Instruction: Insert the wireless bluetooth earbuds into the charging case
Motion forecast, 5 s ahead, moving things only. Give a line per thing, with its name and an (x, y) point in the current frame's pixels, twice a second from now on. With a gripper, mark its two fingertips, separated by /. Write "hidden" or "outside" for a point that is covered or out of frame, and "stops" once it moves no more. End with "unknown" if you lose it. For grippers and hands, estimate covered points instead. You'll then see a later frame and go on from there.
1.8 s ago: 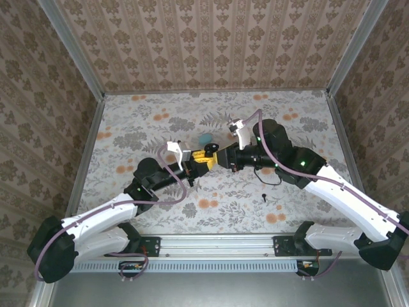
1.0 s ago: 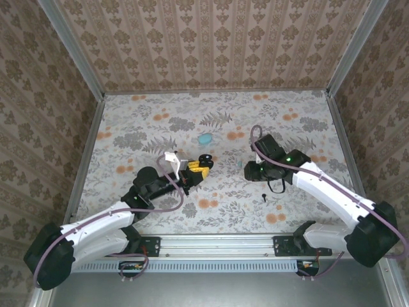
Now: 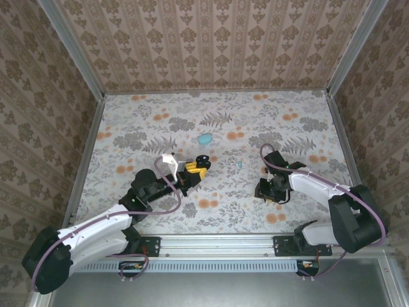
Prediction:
black round charging case: (203, 162) (203, 162) (202, 163) (202, 164) (202, 163) (201, 162) (200, 162) (201, 163) (213, 164) (221, 160) (225, 157)
black earbud: (264, 197) (255, 195) (255, 195) (255, 195) (255, 195) (255, 195) (255, 195) hidden hidden hidden hidden
robot's left gripper: (203, 167)/(204, 168) (203, 166)/(204, 168) (202, 168)/(204, 169) (202, 168)/(203, 169) (202, 167)/(203, 169) (200, 167)/(202, 168) (200, 167)/(201, 169) (200, 168)/(202, 169) (213, 168)/(214, 170) (224, 165)/(225, 167) (224, 161)/(225, 163)
robot's right gripper: (257, 196)/(265, 199) (244, 185)/(251, 188) (251, 188)/(258, 191) (251, 192)/(257, 193) (250, 193)/(257, 194) (251, 194)/(256, 194) (251, 193)/(255, 192) (246, 177)/(250, 177) (245, 165)/(248, 165) (238, 151)/(240, 151) (232, 150)/(233, 149)

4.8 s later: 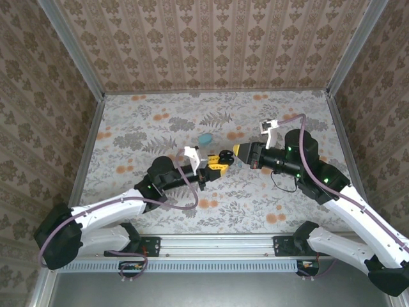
black round charging case: (226, 158) (223, 156) stops
robot's right gripper: (234, 148)/(236, 147) (226, 150)/(228, 150) stops

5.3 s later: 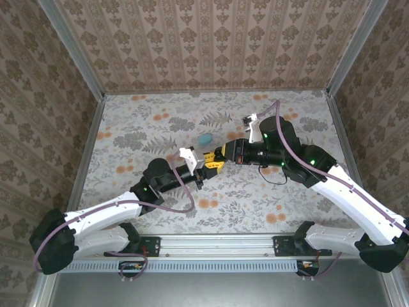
black round charging case: (221, 155) (221, 155) (221, 156) (221, 156) (220, 153) (219, 151) (218, 148) (219, 145) (221, 144) (218, 144) (205, 144)
black earbud: (221, 153) (221, 154) (221, 155) (221, 156) (221, 155) (220, 153) (219, 150) (220, 146) (222, 144) hidden hidden
robot's left gripper: (221, 159)/(222, 162) (221, 159)/(222, 162) (221, 160)/(222, 163) (221, 160)/(222, 163) (220, 158)/(221, 161) (219, 155)/(220, 157) (218, 153)/(219, 156) (220, 150)/(220, 153) (220, 147)/(221, 150) (223, 152)/(223, 154) (198, 136)/(199, 138)
robot's right gripper: (223, 150)/(225, 150) (222, 151)/(224, 152) (222, 151)/(225, 151) (221, 152)/(228, 153) (232, 150)/(241, 151) (228, 148)/(233, 149) (231, 146)/(238, 147) (227, 137)/(233, 141) (225, 134)/(229, 137) (226, 142)/(231, 143) (237, 148)/(245, 150)

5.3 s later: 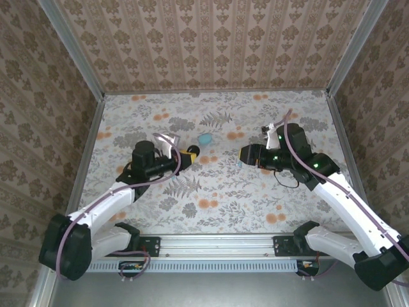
black round charging case: (193, 152) (197, 174) (197, 179) (196, 183) stops
light blue charging case: (204, 138) (204, 138) (204, 138) (204, 138) (204, 138) (204, 138) (204, 138) (205, 139) (210, 145) (221, 164) (233, 186)
robot's left gripper: (192, 154)/(194, 155) (197, 177)/(198, 178) (196, 186)/(200, 187) (181, 174)/(193, 176) (160, 168)/(180, 169) (153, 163)/(172, 162) (153, 162)/(172, 160) (149, 161)/(167, 158) (155, 159)/(171, 159) (169, 160)/(184, 166) (183, 164)/(197, 172)
robot's right gripper: (240, 155)/(249, 157) (237, 158)/(246, 161) (237, 160)/(246, 163) (238, 166)/(250, 167) (209, 152)/(228, 149) (190, 136)/(208, 129) (197, 138)/(215, 132) (199, 141)/(211, 138) (203, 147)/(214, 143) (219, 170)/(231, 166) (226, 187)/(242, 184)

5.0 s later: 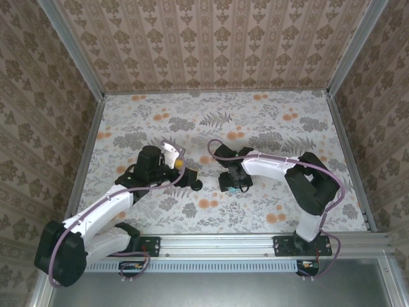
light blue charging case: (233, 186) (233, 186) (234, 186) (235, 185) (234, 183) (233, 181) (230, 174) (228, 172) (227, 170) (223, 163) (216, 149)
robot's left gripper: (183, 164)/(197, 172) (212, 177)/(220, 195) (227, 182)/(232, 197) (231, 182)/(234, 194) (231, 184)/(233, 191) (230, 181)/(232, 188) (228, 176)/(230, 182) (228, 175)/(230, 182) (226, 174)/(228, 181) (217, 157)/(222, 171) (198, 146)/(207, 164)
robot's right gripper: (226, 187)/(242, 184) (243, 175)/(262, 175) (259, 184)/(278, 188) (257, 180)/(274, 185) (253, 177)/(268, 184) (247, 176)/(259, 185) (238, 173)/(249, 181) (231, 172)/(240, 179) (229, 172)/(232, 175) (226, 161)/(228, 164) (220, 145)/(221, 149)

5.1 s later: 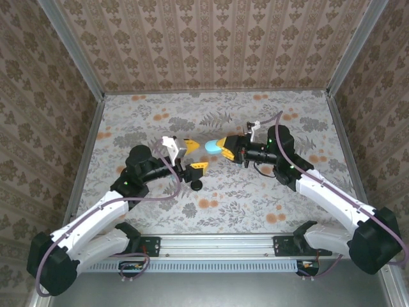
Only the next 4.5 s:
robot's left gripper: (199, 146)/(208, 163) (203, 139)/(209, 154) (205, 142)/(209, 155) (207, 144)/(210, 155) stops

